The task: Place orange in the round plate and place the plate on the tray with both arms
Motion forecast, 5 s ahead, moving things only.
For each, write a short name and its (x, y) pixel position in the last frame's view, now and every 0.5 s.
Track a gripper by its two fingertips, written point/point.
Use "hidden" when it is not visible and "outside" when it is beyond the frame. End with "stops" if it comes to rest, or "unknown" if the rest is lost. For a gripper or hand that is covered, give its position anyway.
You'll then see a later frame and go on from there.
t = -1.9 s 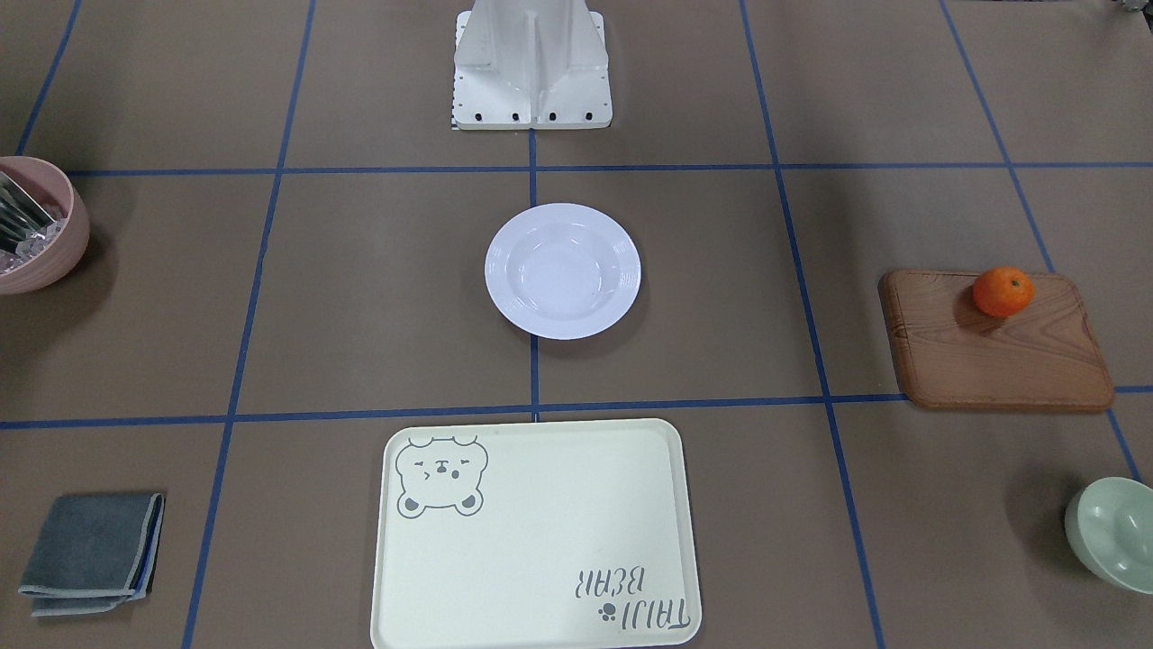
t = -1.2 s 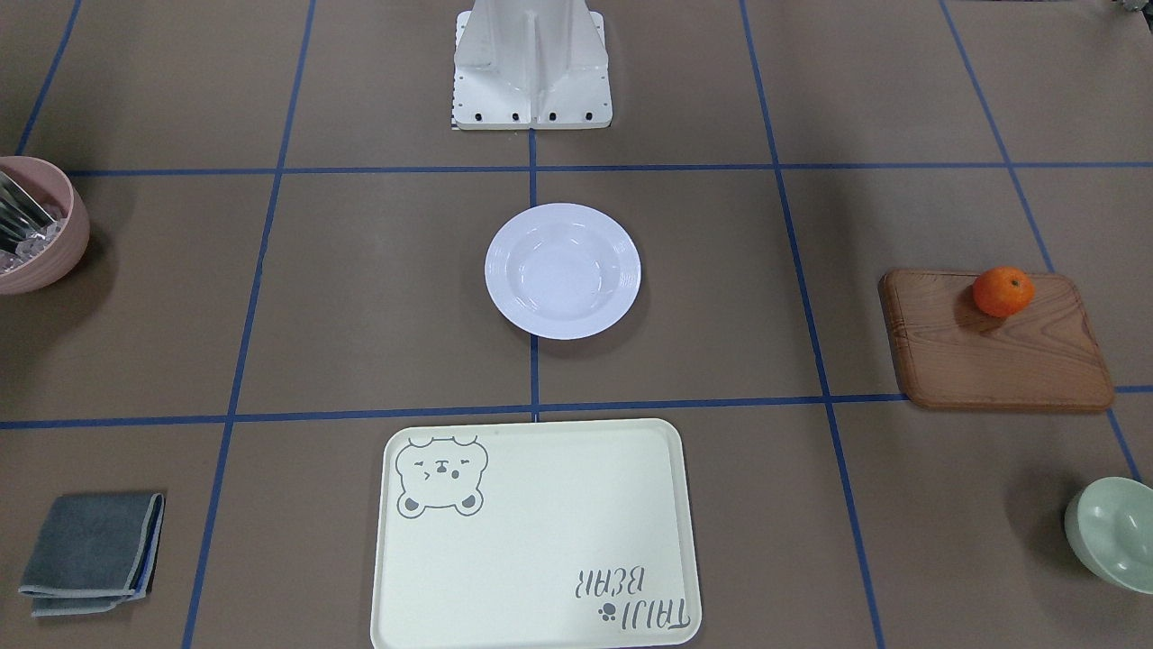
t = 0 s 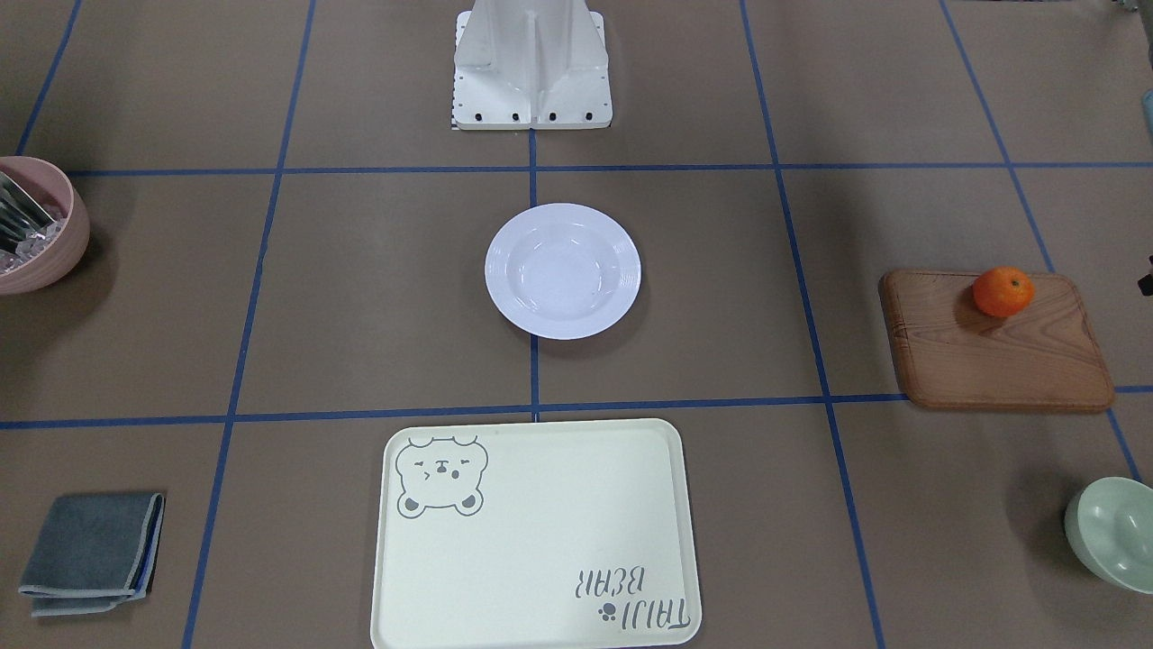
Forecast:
orange: (1003, 292) (1003, 292) (1003, 292) (1003, 292) (1001, 292) (997, 292) (875, 285) (718, 276) (635, 277) (577, 280) (563, 278)
robot's left gripper: outside/(1147, 288) (1096, 308)/(1036, 308) (1047, 305)/(990, 303) (1042, 299)/(985, 297) (1027, 294)/(971, 291) (1018, 293)/(971, 291) (971, 304)/(926, 305) (748, 279)/(702, 291) (596, 260)/(551, 275) (581, 274)/(539, 289) (590, 269)/(543, 284)

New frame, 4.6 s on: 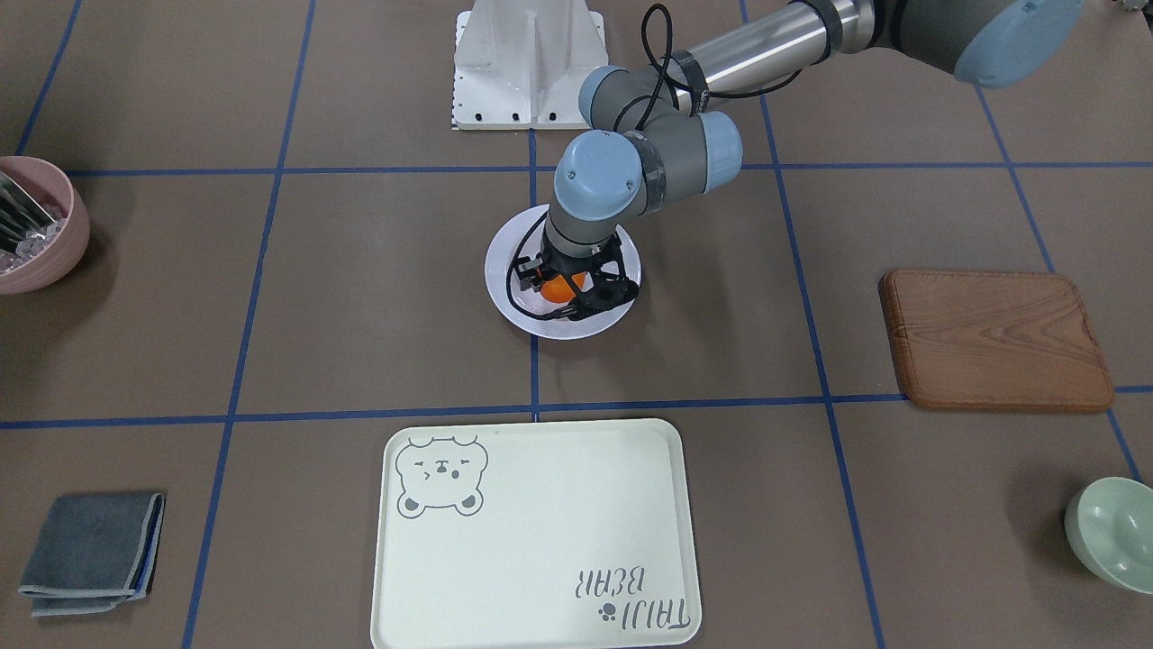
robot's left gripper: (582, 274)/(540, 288) (600, 263)/(546, 279) (642, 278)/(583, 294) (838, 345)/(767, 354) (1018, 369)/(941, 379) (1045, 370)/(970, 380) stops
robot's right gripper: outside outside outside (212, 303)/(153, 313) (410, 303)/(367, 311) (496, 258)/(458, 270) (518, 256)/(480, 268) (523, 262)/(485, 273) (535, 267)/(496, 277) (542, 270)/(502, 280) (549, 270)/(512, 278)

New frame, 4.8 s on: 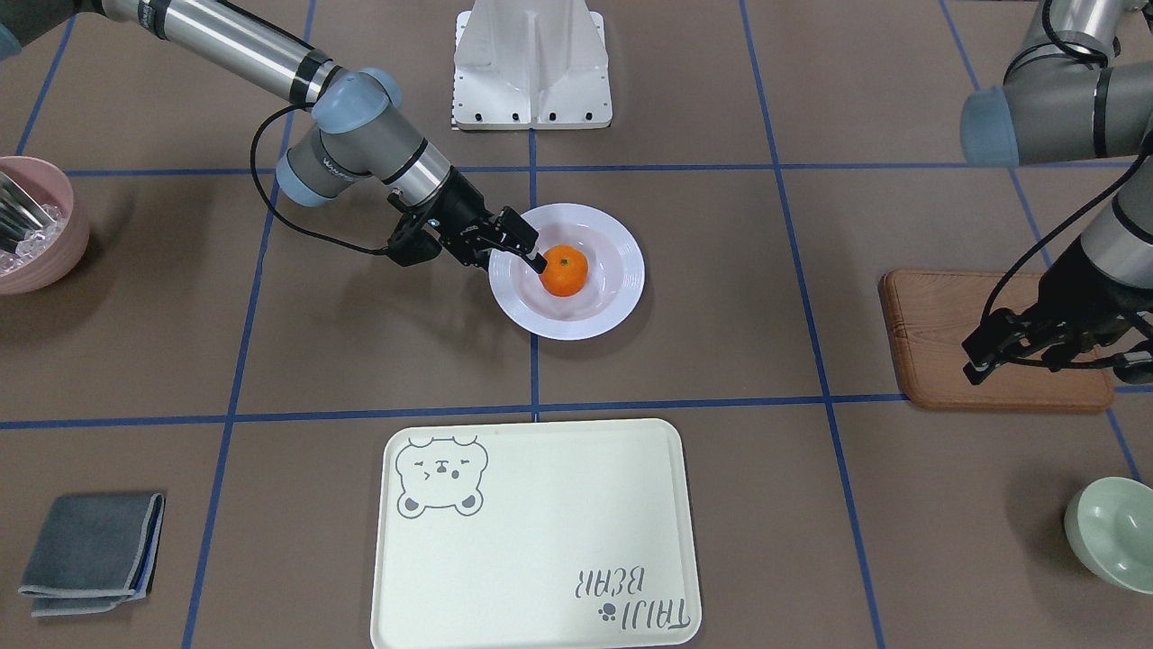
orange: (564, 270) (587, 274) (604, 310) (616, 357) (592, 429) (569, 501) (549, 558) (546, 555) stops
white round plate: (568, 270) (591, 274) (596, 299) (596, 333) (575, 403) (554, 473) (536, 530) stops
robot's left gripper: (1047, 366)/(972, 377) (1047, 366)/(973, 377) (1048, 365)/(973, 377) (1049, 365)/(974, 377) (1047, 364)/(973, 376) (1046, 365)/(972, 378) (1045, 366)/(972, 379) (1047, 365)/(974, 378) (1055, 353)/(983, 366) (1077, 331)/(1007, 345) (1135, 313)/(1062, 322)
robot's right gripper: (544, 270)/(506, 279) (549, 275)/(527, 279) (550, 276)/(547, 277) (535, 327)/(534, 327) (500, 439)/(499, 439) (486, 498)/(485, 497) (471, 500)/(460, 495) (399, 449)/(345, 436) (148, 401)/(104, 387) (13, 355)/outside outside

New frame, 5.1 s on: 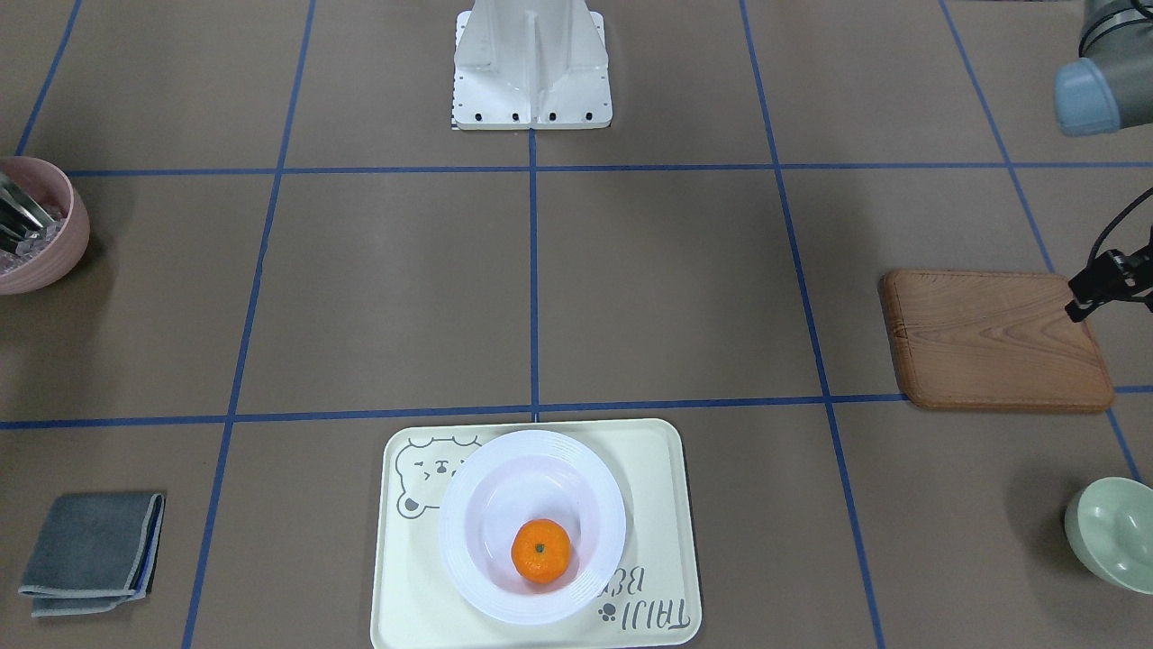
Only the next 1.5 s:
robot's left gripper: (1150, 307)/(1077, 314) outside outside outside

